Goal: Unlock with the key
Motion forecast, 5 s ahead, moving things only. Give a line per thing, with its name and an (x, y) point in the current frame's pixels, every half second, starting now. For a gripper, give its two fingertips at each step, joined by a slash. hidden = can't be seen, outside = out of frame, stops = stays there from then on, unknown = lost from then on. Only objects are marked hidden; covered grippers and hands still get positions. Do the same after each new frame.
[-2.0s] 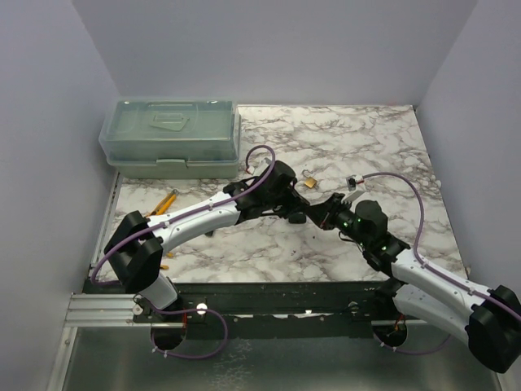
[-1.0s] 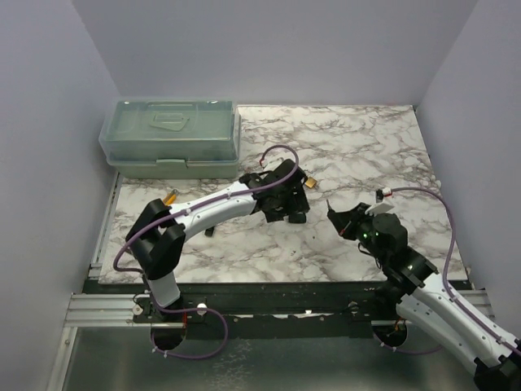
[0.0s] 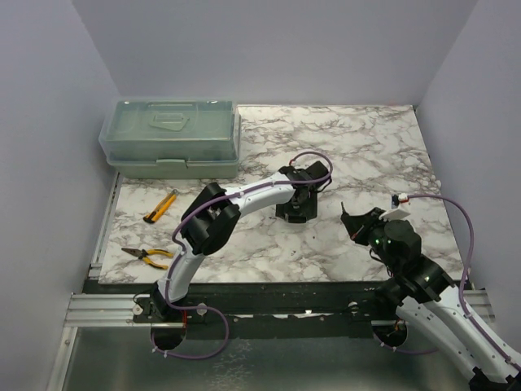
black padlock: (297, 214) (297, 214) (287, 210) (287, 189) (290, 178) (294, 168) (296, 162) (297, 158) (296, 152) (295, 148) (294, 145)
key with black head: (344, 212) (344, 212) (344, 209) (334, 206) (327, 203) (314, 202) (310, 199) (307, 192) (308, 181) (308, 171) (305, 169)
robot's left gripper: (285, 217)/(306, 218) (287, 219)/(305, 220) (282, 215)/(299, 212) (285, 196)/(297, 184) (290, 190)/(298, 177) (300, 178)/(303, 164) (302, 171)/(303, 159) (303, 167)/(301, 155) (303, 160)/(298, 148) (303, 156)/(296, 145) (303, 153)/(296, 143)
robot's right gripper: (345, 217)/(345, 217) (345, 217)/(345, 218) (344, 215)/(345, 215) (333, 210)/(334, 210) (326, 207)/(326, 207) (315, 207)/(315, 207) (310, 203)/(310, 204) (308, 196)/(308, 196) (307, 185)/(307, 185) (308, 175)/(308, 175) (305, 175)/(305, 175)

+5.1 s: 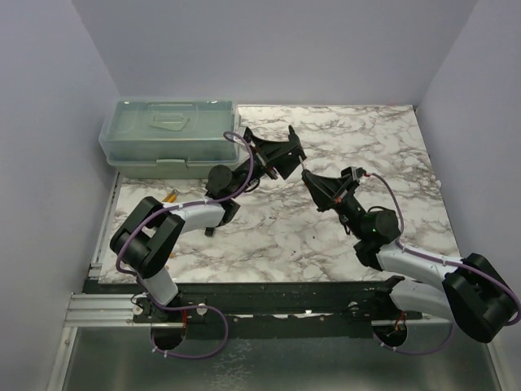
black padlock: (294, 144) (293, 140) (291, 139) (290, 138) (287, 134) (286, 133) (284, 131) (279, 129) stops
key with black head: (304, 169) (301, 167) (300, 164) (299, 160) (297, 157) (296, 155) (296, 155) (300, 154) (297, 155) (288, 157) (284, 160)
robot's left gripper: (303, 152)/(296, 141) (302, 148)/(294, 138) (301, 147)/(293, 137) (300, 146)/(293, 138) (297, 142)/(290, 136) (295, 140)/(290, 134) (294, 139)/(290, 134) (286, 134)/(282, 129) stops
robot's right gripper: (304, 175)/(304, 175) (304, 172)/(303, 172) (300, 168)/(300, 168) (300, 164)/(300, 164) (298, 160)/(298, 160) (295, 158)/(295, 158) (295, 158)/(295, 158) (302, 159)/(301, 160) (293, 164)/(293, 164) (286, 162)/(286, 162) (283, 160)/(282, 160)

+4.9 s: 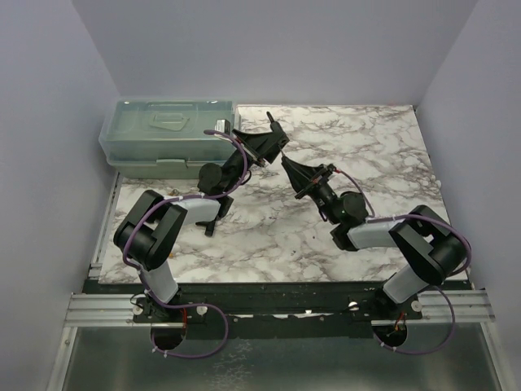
black padlock: (278, 130) (274, 136) (280, 167) (287, 206) (283, 214) stops
key with black head: (284, 157) (281, 171) (293, 198) (308, 212) (312, 215) (313, 217) (307, 215) (297, 208) (296, 207) (294, 207) (279, 188)
robot's left gripper: (286, 136)/(281, 131) (282, 138)/(278, 133) (286, 176)/(288, 164) (279, 222)/(292, 212) (276, 224)/(291, 214) (269, 226)/(289, 214) (266, 194)/(280, 190) (279, 196)/(286, 196) (286, 194)/(291, 195) (293, 192)/(293, 192) (272, 177)/(272, 176)
robot's right gripper: (283, 161)/(283, 162) (281, 170)/(281, 170) (297, 198)/(297, 198) (309, 219)/(309, 219) (315, 220)/(315, 220) (317, 222)/(317, 222) (308, 218)/(308, 218) (300, 212)/(300, 212) (297, 212)/(297, 212) (295, 211)/(296, 211) (284, 196)/(302, 185)

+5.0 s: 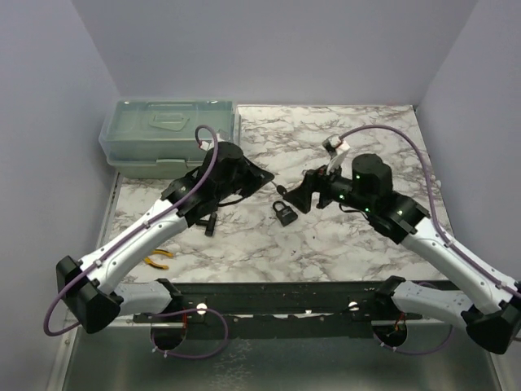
key with black head: (279, 188) (269, 195) (268, 197) (273, 199) (276, 201) (279, 199) (283, 198) (300, 196) (329, 200) (335, 206) (337, 209)
robot's left gripper: (272, 176)/(272, 176) (261, 186)/(261, 186) (260, 191)/(260, 191) (265, 192)/(265, 192) (268, 195)/(268, 194) (270, 194)/(270, 193) (266, 207)/(276, 184) (253, 209)/(272, 186) (268, 218)/(294, 206) (272, 217)/(297, 207) (273, 218)/(293, 210)
robot's right gripper: (284, 196)/(302, 185) (273, 209)/(289, 193) (273, 204)/(283, 192) (273, 208)/(280, 196) (272, 204)/(277, 194) (274, 201)/(277, 195) (276, 198)/(276, 198) (304, 195)/(304, 195) (334, 199)/(334, 200) (337, 206)/(337, 206) (339, 210)/(339, 210)

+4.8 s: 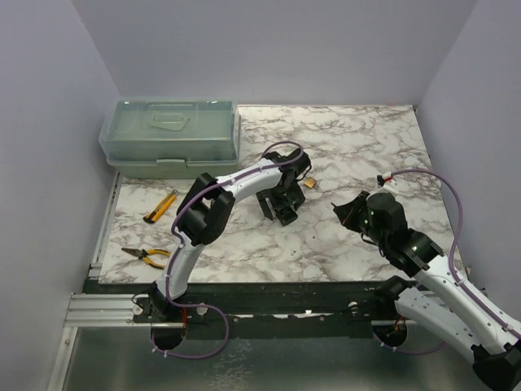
black padlock: (285, 213) (284, 215) (288, 215) (291, 190) (282, 165) (285, 164) stops
key with black head: (336, 209) (337, 210) (340, 205) (339, 190) (316, 178) (311, 175) (306, 172) (304, 170) (302, 168) stops
robot's left gripper: (272, 218)/(295, 209) (275, 217)/(289, 212) (277, 219)/(291, 212) (286, 191)/(297, 179) (282, 168)/(285, 153) (289, 159)/(289, 144) (289, 163)/(289, 147) (290, 162)/(290, 147) (290, 162)/(290, 146) (290, 161)/(290, 146) (288, 166)/(289, 150)
robot's right gripper: (338, 209)/(338, 209) (339, 211)/(339, 211) (342, 210)/(343, 210) (341, 190)/(341, 190) (318, 177)/(319, 177) (309, 178)/(309, 178) (307, 174)/(307, 174) (305, 169)/(305, 169) (304, 167)/(304, 167) (305, 166)/(305, 166) (301, 170)/(301, 170)

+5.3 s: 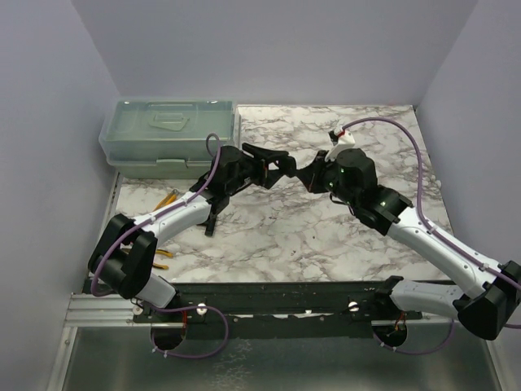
black padlock: (284, 165) (281, 169) (281, 174) (282, 178) (281, 177) (281, 176) (280, 175) (278, 175) stops
key with black head: (297, 172) (293, 178) (293, 181) (292, 184) (291, 184) (291, 184) (291, 183) (289, 182) (287, 181) stops
robot's left gripper: (286, 169)/(287, 153) (284, 173)/(285, 157) (283, 178)/(286, 163) (282, 182)/(284, 166) (280, 180)/(283, 164) (279, 180)/(282, 164) (279, 179)/(282, 163) (277, 178)/(280, 163) (275, 178)/(278, 163) (273, 176)/(277, 161) (272, 174)/(276, 159)
robot's right gripper: (298, 173)/(298, 173) (292, 177)/(292, 177) (292, 179)/(292, 179) (289, 183)/(292, 182) (284, 185)/(299, 184) (288, 186)/(297, 185) (292, 182)/(293, 182) (288, 181)/(289, 181) (287, 180)/(287, 180) stops

